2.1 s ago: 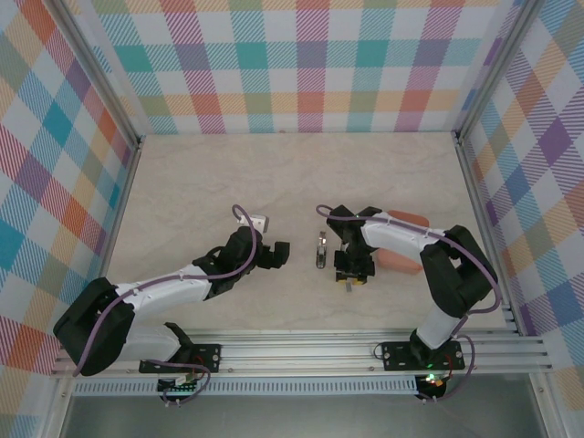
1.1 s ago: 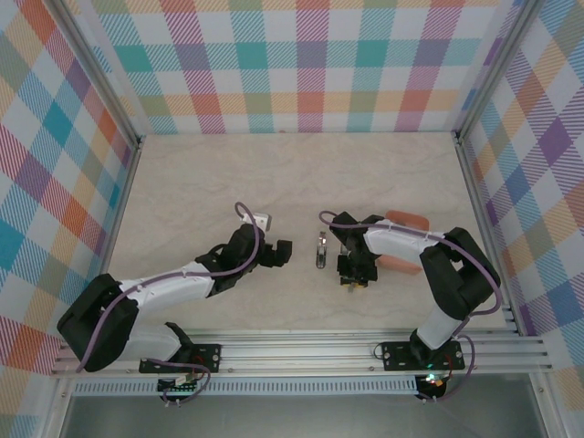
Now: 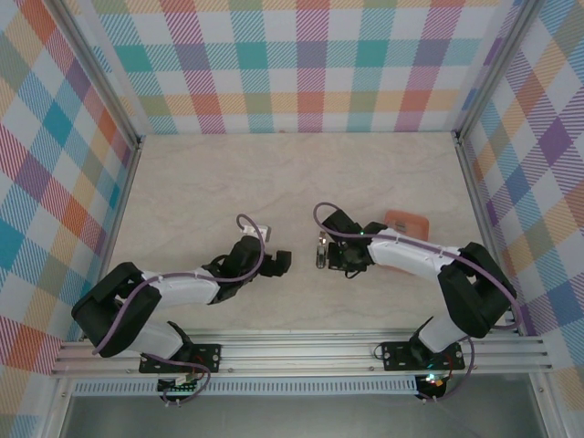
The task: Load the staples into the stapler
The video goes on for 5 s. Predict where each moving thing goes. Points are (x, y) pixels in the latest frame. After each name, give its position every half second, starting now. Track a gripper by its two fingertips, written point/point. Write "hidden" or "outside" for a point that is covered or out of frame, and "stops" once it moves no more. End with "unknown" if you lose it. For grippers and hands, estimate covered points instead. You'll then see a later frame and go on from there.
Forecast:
robot's right gripper: (336, 263)/(340, 264) (322, 252)/(326, 252) (319, 253)/(324, 253) (319, 255)/(323, 255) (318, 251)/(322, 251) (318, 252)/(323, 252) (318, 254)/(322, 254) (317, 251)/(321, 251) (318, 250)/(322, 250) (319, 254)/(323, 254) (319, 255)/(323, 255)

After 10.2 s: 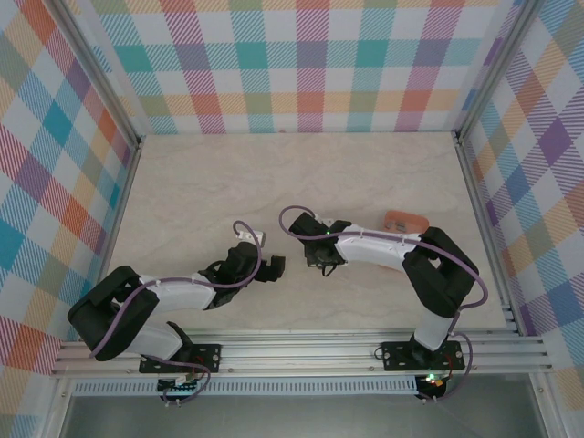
robot's left gripper: (250, 252)/(279, 258) (250, 252)/(279, 259) (250, 252)/(279, 259) (250, 253)/(279, 259) (255, 254)/(283, 262) (289, 251)/(307, 255) (314, 254)/(323, 256) (312, 262)/(322, 264) (315, 263)/(326, 264) (316, 263)/(326, 265) (290, 257)/(307, 260)
robot's right gripper: (319, 256)/(323, 256) (319, 253)/(323, 252) (318, 254)/(322, 254) (318, 255)/(322, 255) (321, 251)/(325, 251) (347, 248)/(352, 249) (358, 250)/(364, 251) (361, 252)/(367, 253) (361, 251)/(367, 252) (360, 251)/(366, 252) (348, 254)/(353, 254)

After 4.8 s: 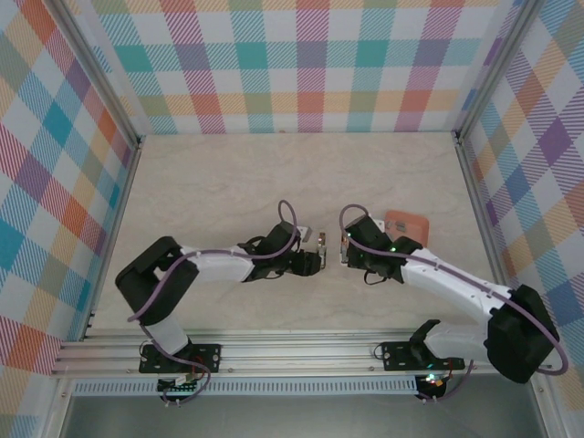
robot's left gripper: (305, 261)/(319, 264) (260, 257)/(288, 258) (252, 259)/(282, 258) (252, 258)/(281, 257) (251, 258)/(281, 257) (251, 258)/(281, 257) (254, 254)/(284, 254) (284, 215)/(309, 218) (316, 219)/(332, 223) (325, 228)/(337, 232) (329, 234)/(338, 239)
robot's right gripper: (355, 253)/(360, 254) (331, 253)/(336, 253) (320, 252)/(324, 252) (319, 254)/(323, 254) (319, 255)/(323, 255) (317, 256)/(324, 256) (321, 246)/(330, 246) (336, 250)/(344, 251) (335, 272)/(343, 275) (332, 272)/(339, 275) (331, 273)/(338, 276)

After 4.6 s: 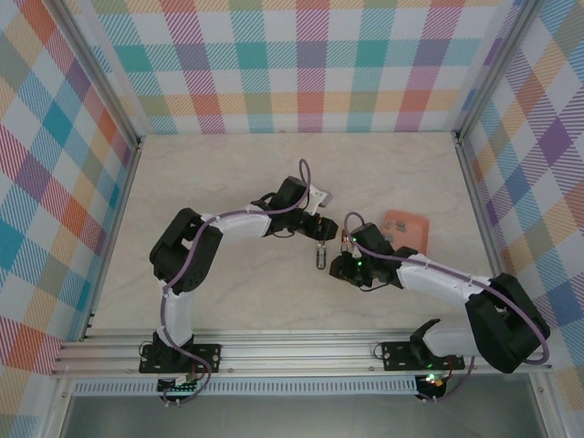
beige and black stapler: (321, 251) (322, 255) (322, 258) (322, 260) stops
robot's left gripper: (326, 229)/(337, 233) (328, 238)/(337, 243) (326, 245)/(333, 250) (324, 253)/(330, 260) (311, 251)/(321, 255) (296, 258)/(308, 259) (296, 258)/(308, 259) (296, 257)/(308, 259) (308, 233)/(322, 235) (331, 218)/(344, 220) (346, 217)/(357, 220)
robot's right gripper: (331, 272)/(339, 275) (331, 274)/(338, 277) (331, 276)/(339, 279) (330, 274)/(338, 277) (325, 263)/(334, 268) (317, 259)/(325, 264) (320, 266)/(326, 270) (319, 267)/(324, 271) (326, 257)/(334, 262) (349, 263)/(355, 269) (349, 265)/(355, 271)

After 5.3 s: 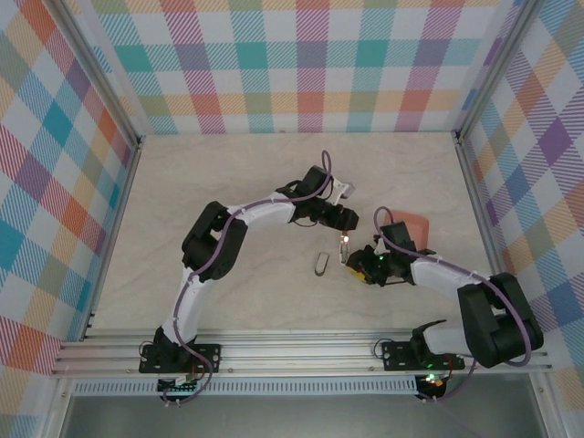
robot's left gripper: (348, 224)/(358, 226) (351, 227)/(359, 230) (352, 231)/(359, 235) (355, 241)/(361, 246) (347, 254)/(353, 259) (332, 248)/(341, 252) (315, 246)/(325, 249) (316, 244)/(325, 247) (316, 244)/(325, 247) (315, 244)/(325, 247) (315, 238)/(325, 241)
robot's right gripper: (347, 265)/(353, 271) (346, 267)/(352, 273) (347, 267)/(352, 273) (349, 268)/(354, 273) (356, 267)/(363, 273) (352, 257)/(360, 263) (348, 251)/(356, 258) (346, 254)/(353, 261) (346, 257)/(351, 260) (347, 256)/(353, 261) (364, 231)/(376, 235)

